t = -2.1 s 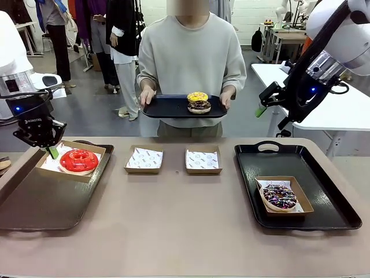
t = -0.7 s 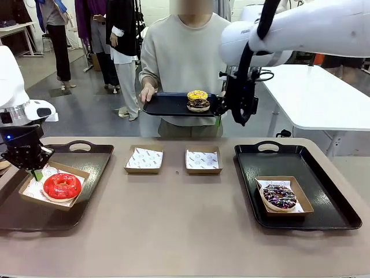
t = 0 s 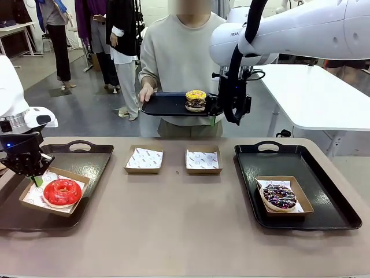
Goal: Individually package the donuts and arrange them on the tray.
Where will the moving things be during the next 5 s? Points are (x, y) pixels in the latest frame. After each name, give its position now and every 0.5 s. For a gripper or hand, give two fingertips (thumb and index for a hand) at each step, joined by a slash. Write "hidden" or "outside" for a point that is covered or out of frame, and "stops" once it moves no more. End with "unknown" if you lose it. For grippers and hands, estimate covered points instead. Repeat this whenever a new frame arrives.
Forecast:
red glazed donut: (62, 193) (64, 192) (67, 193) (69, 196) (69, 197) (69, 197) (68, 198) stops
paper-lined cardboard box: (55, 191) (56, 191) (60, 192) (61, 195) (61, 195) (61, 196) (61, 197) stops
paper-lined cardboard box: (203, 160) (203, 160) (203, 160) (203, 160) (203, 160) (203, 160) (203, 160) (202, 160) (204, 154) (210, 139) (216, 125)
robot's left gripper: (38, 184)/(37, 184) (39, 184)/(38, 184) (43, 186)/(42, 186) (44, 189)/(44, 189) (44, 189)/(44, 189) (45, 190)/(44, 190) (48, 191)/(40, 190) (51, 190)/(37, 190) (57, 188)/(30, 187) (60, 182)/(34, 183) (45, 151)/(31, 164)
robot's right gripper: (237, 124)/(213, 125) (234, 132)/(211, 132) (233, 143)/(210, 144) (232, 150)/(210, 150) (232, 155)/(210, 155) (231, 160)/(209, 159) (223, 162)/(213, 162) (219, 163)/(217, 162) (218, 162)/(217, 162) (219, 156)/(219, 156) (234, 124)/(234, 124)

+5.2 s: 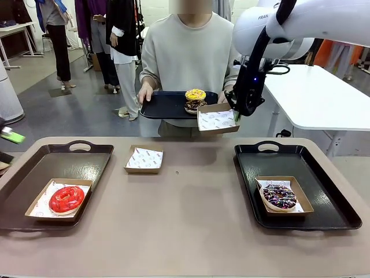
paper-lined cardboard box: (218, 119) (217, 119) (216, 122) (216, 123) (216, 123) (216, 123) (216, 124) (219, 125) (236, 129) (254, 133) (267, 137)
chocolate glazed donut: (195, 107) (196, 107) (194, 106) (193, 100) (204, 108) (214, 121) (216, 123) (219, 124) (234, 129) (250, 133) (262, 138)
yellow sprinkled donut: (195, 95) (195, 95) (194, 96) hidden hidden (193, 99) (191, 100) (188, 102) (190, 101) (191, 99) (193, 98)
small black serving tray: (182, 105) (182, 105) (181, 106) (180, 107) (180, 108) (180, 109) (178, 111) (175, 111) (177, 110) (178, 108) (180, 107)
hand on the left: (149, 100)/(141, 104) (147, 94)/(136, 105) (175, 104)/(183, 106) (185, 102)/(201, 101) (194, 111)/(211, 110) (202, 125)/(219, 122) (175, 120)/(182, 119) (139, 108)/(133, 112) (140, 107)/(135, 110) (142, 106)/(137, 109) (144, 105)/(138, 108)
hand on the right: (219, 103)/(224, 107) (219, 104)/(224, 107) (217, 104)/(223, 107) (216, 105)/(222, 107) (217, 104)/(222, 107) (217, 104)/(223, 107) (215, 106)/(220, 109) (212, 109)/(218, 112) (214, 108)/(219, 111) (215, 107)/(220, 110) (217, 106)/(222, 109)
robot's left gripper: (20, 143)/(13, 161) outside outside outside outside outside outside outside outside (19, 128)/(5, 147) (78, 132)/(55, 141)
robot's right gripper: (237, 120)/(236, 120) (235, 120)/(235, 120) (234, 123)/(234, 123) (234, 123)/(233, 123) (234, 123)/(233, 123) (234, 123)/(233, 123) (234, 123)/(233, 123) (234, 123)/(233, 123) (236, 122)/(235, 122) (273, 123)/(272, 123) (286, 138)/(286, 138)

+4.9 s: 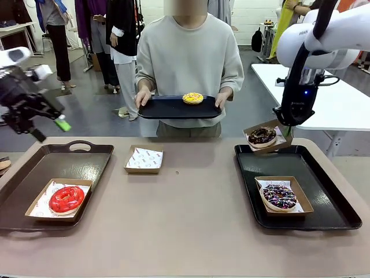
paper-lined cardboard box: (268, 137) (266, 140) (265, 144) (263, 147) (263, 148) (263, 150) (264, 153) (263, 155) (263, 155) (262, 155) (263, 158)
chocolate glazed donut: (262, 137) (261, 140) (259, 143) (258, 147) (257, 147) (258, 149) (259, 152) (258, 154) stops
robot's left gripper: (67, 130)/(46, 141) (107, 140)/(84, 143) (122, 147)/(101, 147) (124, 149)/(103, 149) (124, 149)/(103, 149) (128, 145)/(106, 145) (134, 146)/(113, 146) (136, 152)/(114, 152) (137, 155)/(116, 155) (138, 155)/(117, 155) (132, 157)/(124, 157)
robot's right gripper: (286, 136)/(286, 136) (282, 147)/(281, 147) (281, 147)/(281, 147) (281, 147)/(281, 147) (281, 147)/(281, 147) (279, 151)/(278, 151) (282, 151)/(282, 151) (281, 154)/(281, 153) (281, 154)/(280, 154) (280, 154)/(279, 154) (287, 154)/(272, 153)

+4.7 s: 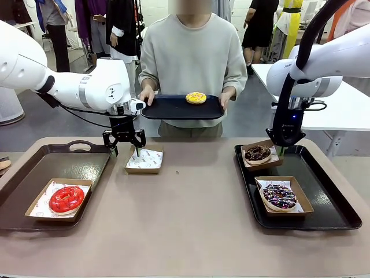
paper-lined cardboard box: (145, 159) (145, 159) (144, 159) (144, 157) (147, 150) (155, 128) (164, 118) (167, 118) stops
yellow sprinkled donut: (196, 98) (196, 98) (196, 98) (197, 98) (197, 98) (197, 98) (196, 99) (196, 100) (189, 106) (180, 115) (171, 122)
hand on the left: (149, 105)/(142, 108) (150, 105)/(142, 108) (150, 106)/(142, 108) (150, 106)/(143, 108) (151, 105)/(143, 109) (152, 102)/(144, 107) (176, 101)/(184, 97) (190, 103)/(203, 101) (185, 108)/(198, 108) (171, 116)/(186, 115) (163, 111)/(177, 107)
robot's left gripper: (138, 156)/(117, 156) (131, 158)/(125, 158) (128, 157)/(127, 157) (127, 157)/(127, 157) (130, 143)/(130, 143) (137, 118)/(137, 118) (146, 112)/(146, 112) (150, 112)/(150, 112) stops
robot's right gripper: (283, 155)/(276, 154) (288, 155)/(272, 153) (291, 152)/(268, 150) (290, 151)/(266, 147) (304, 144)/(284, 130) (344, 139)/(336, 113) (366, 165)/(366, 136) (366, 172)/(367, 143) stops

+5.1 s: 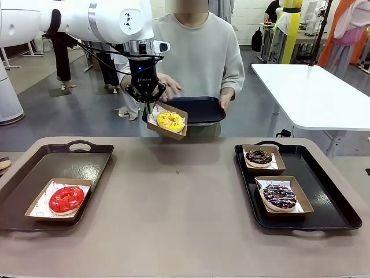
paper-lined cardboard box: (167, 120) (167, 120) (161, 120) (101, 125) (73, 153) (72, 155) (76, 155) (82, 157) (84, 159) (83, 162) (83, 163)
yellow sprinkled donut: (171, 122) (171, 121) (164, 121) (105, 127) (78, 156) (77, 158) (81, 158) (86, 160) (87, 163) (86, 165) (86, 166)
small black serving tray: (184, 111) (181, 112) (177, 115) (177, 110) (183, 109) (212, 103) (247, 96) (277, 94) (299, 96) (313, 101) (317, 105)
hand on the left: (166, 100)/(178, 94) (139, 111)/(135, 114) (137, 111)/(134, 114) (139, 105)/(134, 109) (143, 105)/(139, 109) (174, 103)/(172, 109) (229, 103)/(224, 108) (274, 105)/(268, 109) (305, 108)/(300, 111) (323, 112)/(318, 116) (327, 114)/(324, 119)
hand on the right: (222, 108)/(225, 112) (220, 110)/(223, 114) (217, 112)/(220, 116) (216, 108)/(220, 112) (221, 107)/(225, 111) (239, 94)/(246, 97) (255, 85)/(264, 86) (268, 83)/(276, 84) (278, 86)/(286, 87) (290, 90)/(296, 90) (297, 94)/(301, 92)
robot's left gripper: (150, 112)/(150, 112) (150, 112)/(150, 112) (141, 111)/(141, 111) (81, 118)/(81, 118) (53, 147)/(52, 147) (52, 148)/(51, 148) (53, 148)/(53, 148) (64, 151)/(64, 151) (66, 154)/(66, 154) (73, 155)/(59, 154) (72, 153)/(57, 152)

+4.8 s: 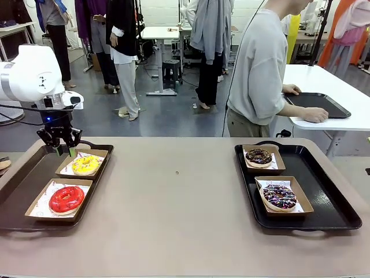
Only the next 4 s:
robot's left gripper: (74, 154)/(57, 153) (71, 148)/(49, 147) (68, 149)/(42, 148) (69, 149)/(42, 148) (69, 149)/(42, 148) (70, 148)/(44, 148) (46, 121)/(33, 140) (1, 136)/(1, 164) outside

